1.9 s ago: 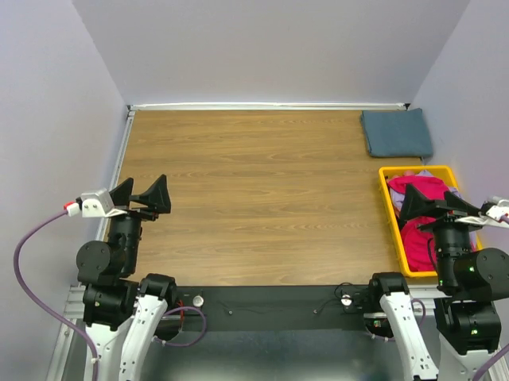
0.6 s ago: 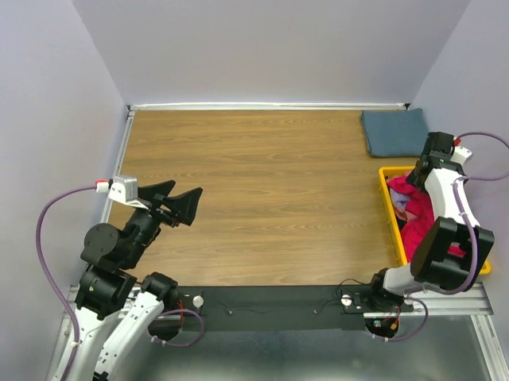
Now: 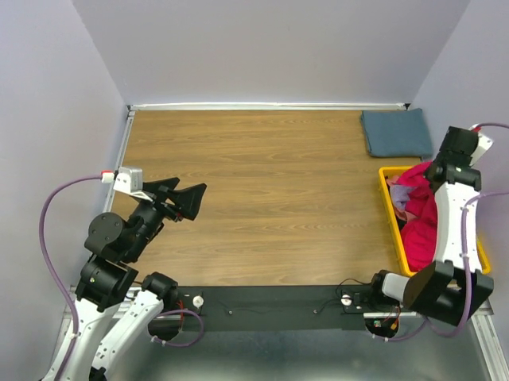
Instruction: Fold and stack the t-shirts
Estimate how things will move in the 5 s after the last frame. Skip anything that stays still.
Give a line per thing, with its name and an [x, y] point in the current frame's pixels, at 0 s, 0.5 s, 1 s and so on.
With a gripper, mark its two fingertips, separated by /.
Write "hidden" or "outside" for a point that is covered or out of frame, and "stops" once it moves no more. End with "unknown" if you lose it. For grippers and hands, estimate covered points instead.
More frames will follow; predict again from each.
red t-shirt: [425, 215] [406, 181] [272, 165] [236, 156] [311, 103] [272, 187] [273, 186] [274, 185] [283, 179] [297, 170] [300, 168]
robot's left gripper: [180, 177]/[205, 182] [177, 168]/[203, 170] [168, 166]/[195, 165] [162, 169]/[188, 166] [168, 165]/[194, 163] [171, 172]/[196, 170] [210, 194]/[232, 192] [204, 191]/[226, 183] [206, 192]/[227, 185] [210, 194]/[231, 188] [228, 202]/[246, 197]
robot's right gripper: [438, 179]/[438, 179] [391, 120]/[391, 120] [239, 127]/[239, 127] [264, 118]/[264, 118] [299, 70]/[299, 70] [239, 171]/[258, 163] [331, 174]/[350, 177] [329, 190]/[339, 195] [331, 177]/[331, 177] [325, 105]/[337, 111] [333, 176]/[346, 180]

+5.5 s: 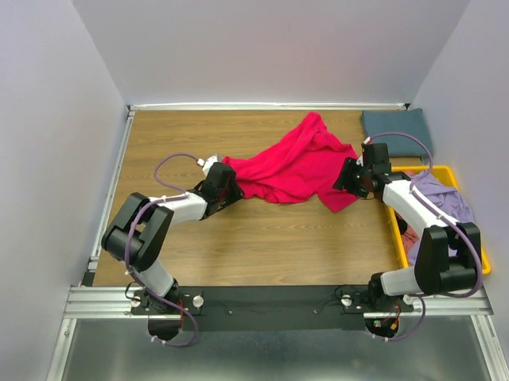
red t-shirt: [300, 168] [273, 172] [264, 171] [261, 171] [261, 171] [261, 171] [260, 171] [258, 170] [257, 168] [255, 165] [254, 161]
robot's left gripper: [236, 196]/[243, 192] [191, 178]/[191, 178] [171, 156]/[192, 150] [180, 217]/[198, 205] [185, 219]/[199, 209] [189, 219]/[197, 213] [181, 207]/[181, 207] [162, 191]/[162, 191] [159, 184]/[159, 184] stops
robot's right gripper: [334, 186]/[347, 190] [333, 191]/[346, 195] [325, 192]/[338, 195] [325, 190]/[339, 193] [323, 194]/[337, 196] [323, 194]/[337, 196] [332, 194]/[347, 197] [333, 190]/[345, 191] [331, 183]/[332, 183] [322, 158]/[328, 159] [330, 188]/[341, 190]

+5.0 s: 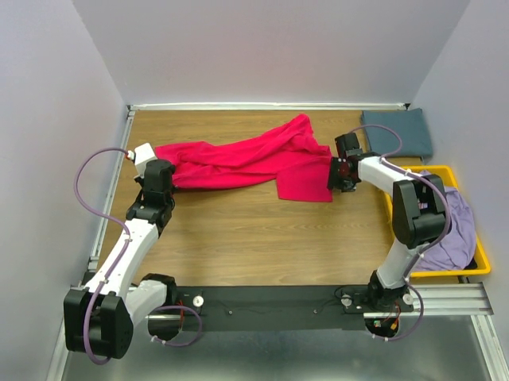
red t-shirt: [254, 161] [253, 161] [254, 161] [239, 148] [231, 154] [249, 200] [259, 207] [260, 195] [255, 190] [249, 187] [244, 169]
robot's left gripper: [159, 180]/[159, 180] [160, 180]/[160, 180] [160, 180]/[160, 180] [127, 113]/[127, 113] [54, 140]/[54, 140] [118, 117]/[118, 117] [183, 147]/[183, 147] [180, 132]/[180, 132] [172, 126]/[172, 126] [166, 124]/[166, 124] [155, 117]/[155, 117]
robot's right gripper: [330, 188]/[341, 190] [319, 195]/[330, 197] [324, 200]/[324, 200] [345, 114]/[345, 114] [444, 81]/[444, 81] [413, 74]/[413, 74] [348, 135]/[348, 135] [345, 130]/[345, 130] [344, 129]/[344, 129] [344, 122]/[344, 122] [339, 121]/[339, 121]

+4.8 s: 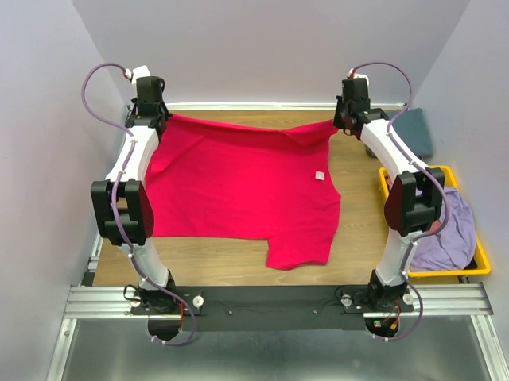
red t-shirt: [245, 185] [244, 133] [249, 79] [247, 105] [250, 152] [255, 199] [256, 208] [253, 203] [251, 204] [249, 207] [248, 208]
robot's left gripper: [156, 113]/[156, 113] [143, 56]/[143, 56] [112, 24]/[112, 24] [92, 60]/[92, 60] [92, 70]/[92, 70] [163, 133]/[163, 133] [172, 138]/[172, 138] [166, 123]/[166, 123] [165, 132]/[165, 132] [164, 136]/[164, 136] [159, 139]/[159, 139]
robot's right gripper: [340, 121]/[340, 121] [340, 71]/[340, 71] [379, 29]/[379, 29] [424, 53]/[424, 53] [464, 42]/[464, 42] [354, 115]/[354, 115] [332, 139]/[332, 139] [331, 134]/[331, 134] [330, 138]/[330, 138] [328, 160]/[328, 160] [329, 166]/[329, 166]

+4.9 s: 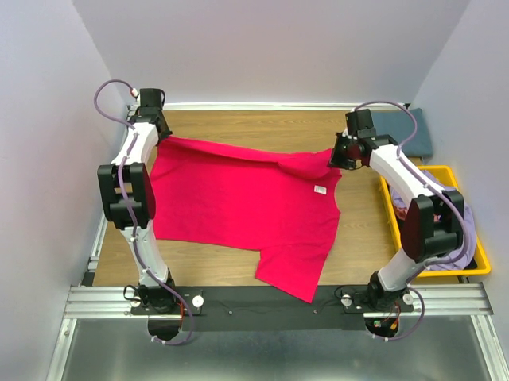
robot's left gripper: [159, 138]/[159, 138] [157, 159]/[157, 159] [156, 155]/[156, 155] [156, 151]/[156, 151] [143, 160]/[161, 153] [140, 152]/[157, 144] [156, 157]/[162, 154] [157, 161]/[159, 160] [150, 166]/[164, 156] [156, 163]/[163, 157] [159, 164]/[164, 159]
robot's right gripper: [329, 165]/[329, 165] [327, 188]/[327, 188] [325, 189]/[325, 189] [322, 196]/[322, 196] [318, 184]/[332, 189] [328, 161]/[337, 167] [325, 162]/[326, 162] [337, 162]/[337, 162] stops

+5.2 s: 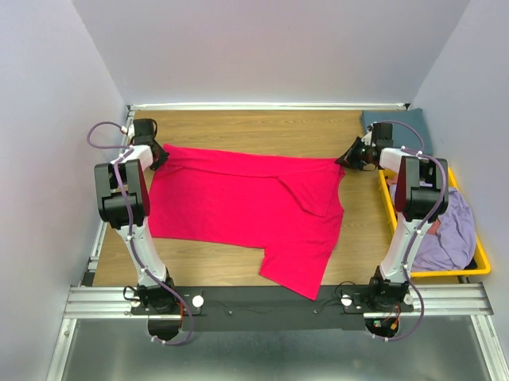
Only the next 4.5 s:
red t-shirt: [249, 209] [249, 209] [250, 208] [252, 207] [258, 197] [261, 190] stops
robot's left gripper: [161, 162]/[161, 162] [158, 160]/[158, 160] [150, 169]/[158, 160] [165, 143]/[167, 141] [174, 148]/[174, 148] [176, 142]/[177, 141] [157, 133]/[175, 119] [146, 196]/[167, 182] [150, 216]/[170, 203] [155, 224]/[172, 213]
robot's right gripper: [336, 163]/[336, 163] [337, 162]/[337, 162] [337, 162]/[337, 162] [337, 160]/[337, 160] [339, 152]/[339, 152] [342, 137]/[345, 139] [344, 134]/[357, 141] [340, 203]/[355, 208] [344, 215]/[351, 217] [347, 214]/[347, 214]

